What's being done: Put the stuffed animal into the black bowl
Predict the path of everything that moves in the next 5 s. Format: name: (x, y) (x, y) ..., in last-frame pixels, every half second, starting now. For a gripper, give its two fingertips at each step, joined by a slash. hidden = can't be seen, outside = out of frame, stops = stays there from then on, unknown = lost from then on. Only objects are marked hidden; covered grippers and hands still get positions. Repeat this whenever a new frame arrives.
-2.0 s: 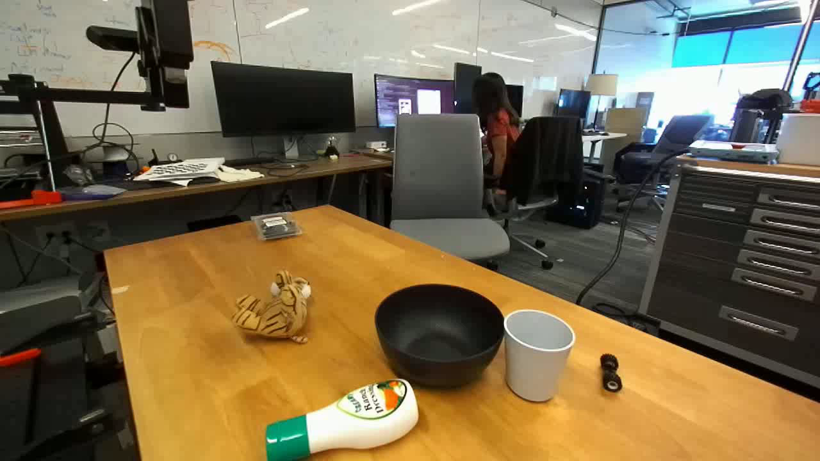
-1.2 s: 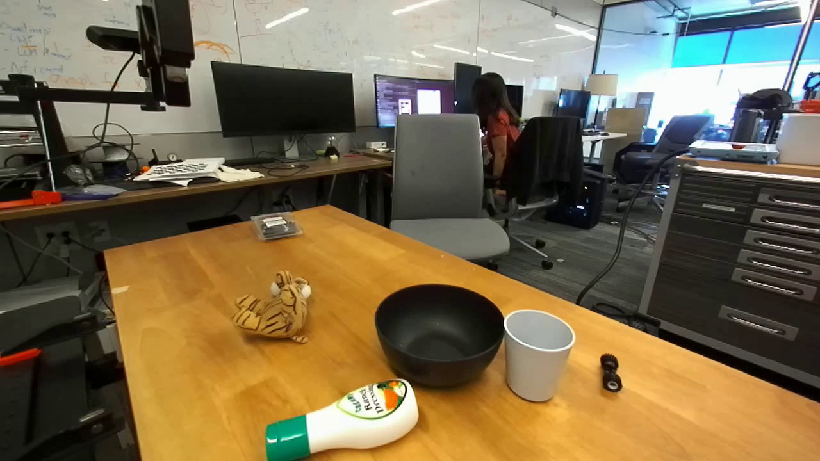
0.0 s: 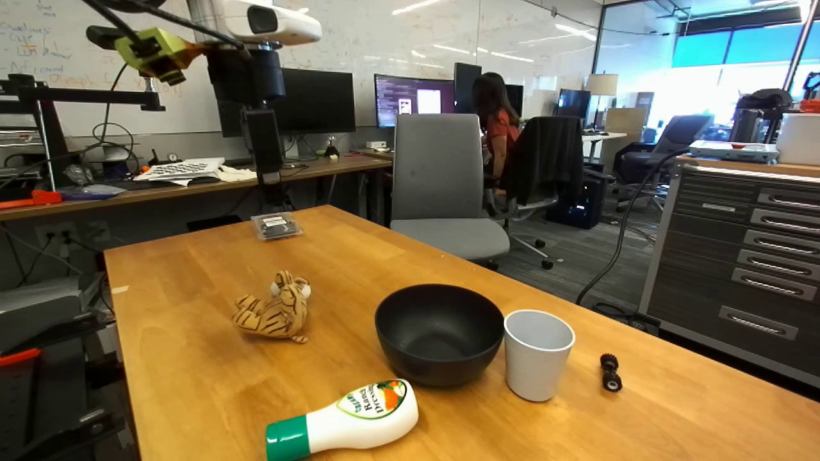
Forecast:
striped stuffed tiger: (274, 311) (274, 311) (274, 312) (274, 312) (274, 312) (281, 310) (284, 310) (289, 311) (290, 310) (314, 268) (353, 206)
gripper: (276, 202)/(268, 189) (281, 250)/(275, 233) (282, 280)/(278, 259) (273, 302)/(271, 278) (276, 307)/(274, 282) (296, 309)/(290, 283) (309, 311)/(305, 294) (308, 309)/(308, 307) (309, 304)/(308, 302) (331, 249)/(330, 248) (368, 182)/(367, 181)

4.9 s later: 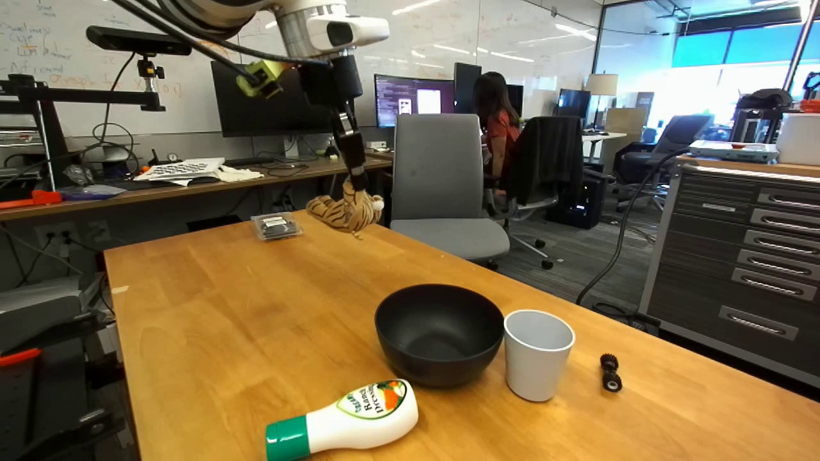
striped stuffed tiger: (347, 210) (388, 180) (408, 190) (427, 204) (438, 244) (443, 285) (439, 310) (437, 334) stops
gripper: (362, 189)/(362, 188) (405, 152)/(404, 151) (437, 139)/(436, 139) (448, 164)/(447, 164) (460, 216)/(459, 215) (468, 257)/(467, 256) (463, 289)/(462, 287) (461, 295)/(458, 285) (465, 288)/(456, 265) (457, 252)/(446, 233) (412, 225)/(401, 211)

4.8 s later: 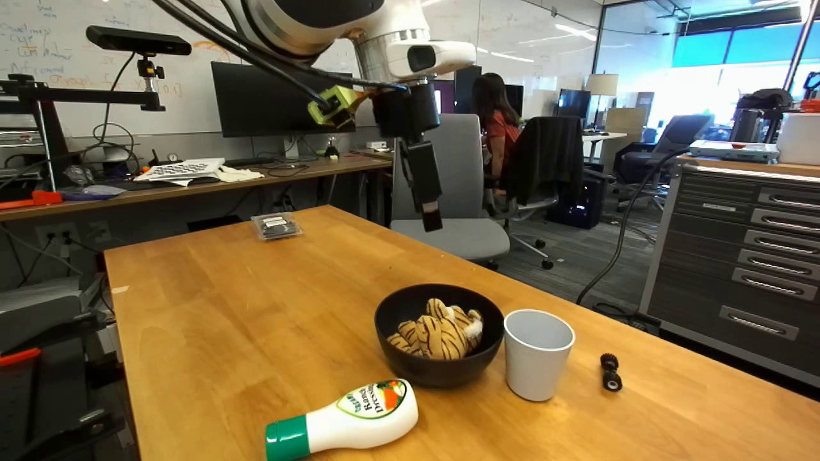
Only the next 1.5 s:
gripper: (435, 230)/(424, 213) (378, 221)/(365, 208) (327, 211)/(307, 197) (295, 205)/(271, 192)

